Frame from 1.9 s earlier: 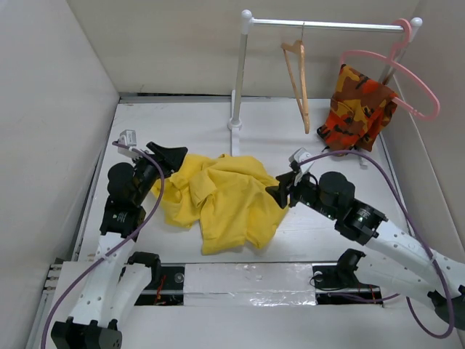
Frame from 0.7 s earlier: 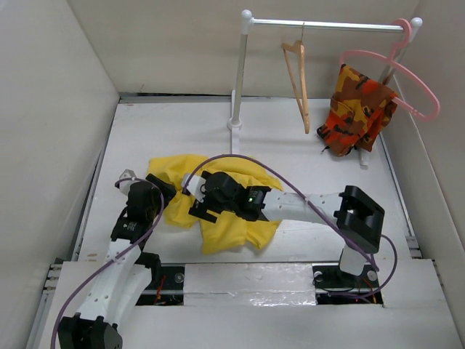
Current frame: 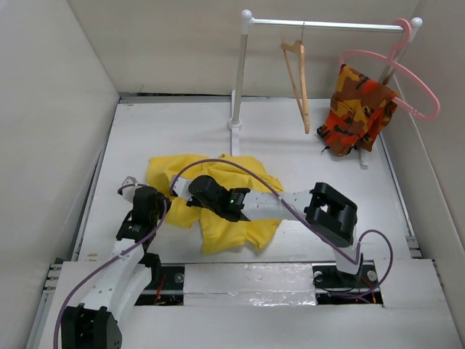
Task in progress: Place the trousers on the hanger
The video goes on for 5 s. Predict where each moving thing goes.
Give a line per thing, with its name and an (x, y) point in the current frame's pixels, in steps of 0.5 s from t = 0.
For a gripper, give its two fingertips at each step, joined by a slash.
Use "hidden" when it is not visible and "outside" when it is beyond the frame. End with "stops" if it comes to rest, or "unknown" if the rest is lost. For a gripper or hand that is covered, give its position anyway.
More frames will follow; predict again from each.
yellow trousers: (219, 198) (223, 196) (230, 195) (238, 195) (243, 193) (241, 191) (238, 192) (231, 195) (237, 188) (239, 184) (239, 184)
robot's left gripper: (165, 200)/(166, 198) (159, 180)/(160, 178) (156, 189)/(170, 174) (163, 171)/(164, 169) (169, 143)/(177, 136) (144, 177)/(156, 160) (163, 180)/(164, 179) (125, 152)/(126, 150) (146, 120)/(160, 109) (151, 187)/(162, 175) (145, 202)/(154, 187)
robot's right gripper: (200, 189)/(201, 189) (254, 164)/(254, 164) (320, 183)/(320, 183) (333, 177)/(333, 177) (340, 165)/(340, 165) (330, 167)/(330, 167) (325, 168)/(325, 168) (329, 169)/(329, 169) (345, 145)/(352, 149) (311, 158)/(311, 158) (266, 198)/(274, 193)

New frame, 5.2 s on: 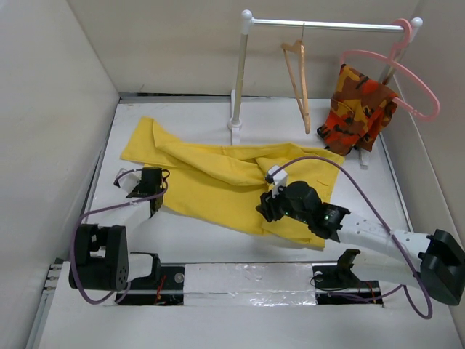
yellow trousers: (239, 184) (241, 182) (239, 184) (238, 185) (237, 184) (232, 185) (228, 187) (227, 188) (234, 187) (250, 186) (255, 187)
robot's left gripper: (151, 196)/(153, 194) (178, 145)/(184, 139) (164, 184)/(178, 174) (146, 204)/(158, 188) (150, 195)/(151, 193) (133, 169)/(134, 167) (136, 178)/(138, 176) (140, 176)/(141, 174) (141, 176)/(142, 174) (133, 186)/(134, 184) (112, 187)/(116, 172)
robot's right gripper: (256, 206)/(263, 200) (250, 205)/(257, 199) (251, 201)/(256, 197) (242, 199)/(243, 198) (255, 200)/(268, 192) (316, 187)/(333, 191) (316, 186)/(327, 191) (313, 192)/(326, 196) (325, 188)/(325, 188) (358, 158)/(358, 158) (359, 144)/(375, 154)

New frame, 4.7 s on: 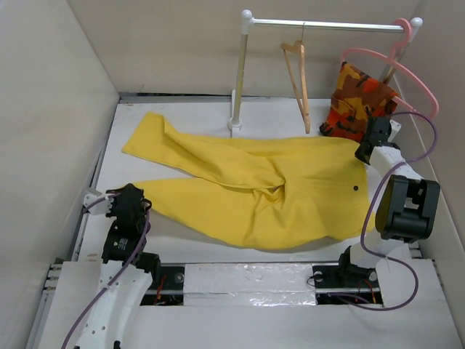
robot's left gripper: (128, 187)/(128, 185) (104, 174)/(107, 161) (125, 165)/(131, 153) (125, 149)/(130, 137) (134, 152)/(138, 146) (114, 165)/(115, 163) (117, 158)/(122, 150) (120, 148)/(126, 141) (125, 145)/(130, 141) (117, 156)/(128, 146) (121, 156)/(135, 143)
robot's right gripper: (367, 158)/(367, 159) (348, 151)/(349, 152) (287, 198)/(287, 198) (278, 202)/(278, 202) (277, 205)/(277, 205) (283, 199)/(283, 199) (281, 200)/(281, 200) (279, 201)/(279, 201) stops

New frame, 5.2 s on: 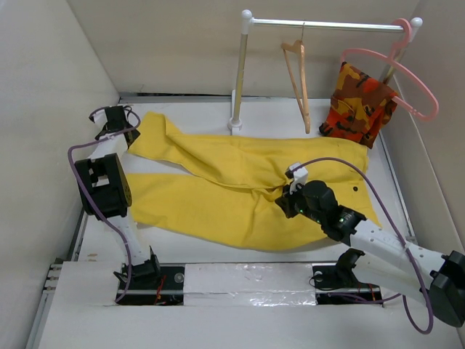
yellow trousers: (251, 188) (251, 188) (251, 188) (245, 188) (242, 188) (242, 188) (241, 188) (238, 188) (232, 186) stops
robot's left gripper: (120, 151)/(132, 138) (127, 155)/(135, 147) (129, 151)/(130, 149) (108, 156)/(109, 155) (101, 157)/(109, 149) (113, 186)/(125, 173) (123, 195)/(125, 193) (108, 181)/(110, 179) (100, 183)/(104, 178) (94, 204)/(99, 190) (102, 226)/(106, 212)
robot's right gripper: (275, 200)/(275, 200) (275, 199)/(275, 199) (276, 200)/(276, 200) (285, 195)/(285, 195) (289, 194)/(291, 193) (275, 201)/(275, 201) (273, 203)/(273, 203) (278, 203)/(278, 203) (272, 206)/(278, 203) (267, 210)/(267, 210) (270, 211)/(270, 211)

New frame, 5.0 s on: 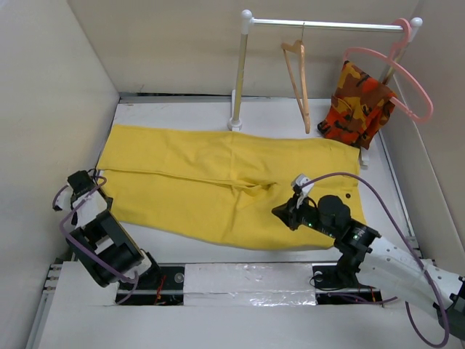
yellow trousers: (232, 186) (232, 186) (237, 183) (235, 182) (233, 181) (231, 180) (233, 181) (234, 182) (236, 182) (238, 182) (239, 177)
robot's left gripper: (103, 226)/(106, 212) (106, 212)/(106, 210) (108, 172)/(109, 170) (138, 173)/(140, 172) (138, 177)/(140, 176) (144, 177)/(146, 176) (139, 175)/(141, 174) (131, 177)/(133, 176) (116, 180)/(118, 179) (109, 178)/(111, 176) (118, 161)/(120, 159)
robot's right gripper: (270, 211)/(270, 211) (276, 210)/(276, 210) (305, 199)/(305, 199) (348, 201)/(348, 202) (331, 182)/(331, 182) (344, 185)/(352, 191) (347, 215)/(351, 221) (356, 212)/(356, 212) (394, 199)/(394, 199) (397, 200)/(397, 200) (381, 158)/(381, 158)

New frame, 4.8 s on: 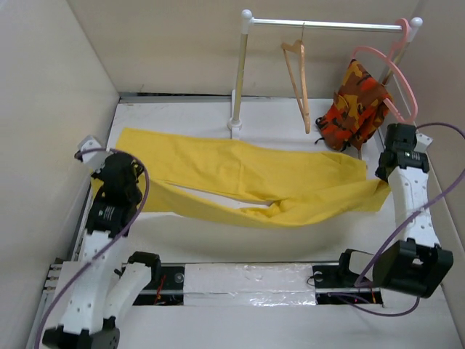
yellow trousers: (238, 180) (239, 173) (241, 165) (241, 160) (241, 161) (240, 162) (240, 163) (239, 164) (242, 177) (241, 187) (239, 188)
orange camouflage trousers: (355, 108) (353, 104) (352, 100) (351, 97) (352, 100) (354, 102) (354, 103) (354, 103) (354, 106) stops
robot's left gripper: (119, 163)/(121, 161) (114, 170)/(116, 168) (112, 141)/(114, 140) (120, 127)/(127, 123) (119, 142)/(131, 133) (135, 181)/(147, 167) (140, 186)/(152, 170) (144, 175)/(146, 173) (138, 184)/(139, 182) (129, 194)/(140, 179) (181, 162)/(182, 161)
robot's right gripper: (392, 181)/(392, 181) (374, 149)/(374, 149) (367, 141)/(367, 141) (361, 137)/(363, 138) (335, 140)/(354, 152) (343, 181)/(349, 185) (349, 184)/(358, 195) (350, 183)/(350, 183) (365, 195)/(365, 195) (368, 201)/(380, 220) (366, 202)/(370, 211)

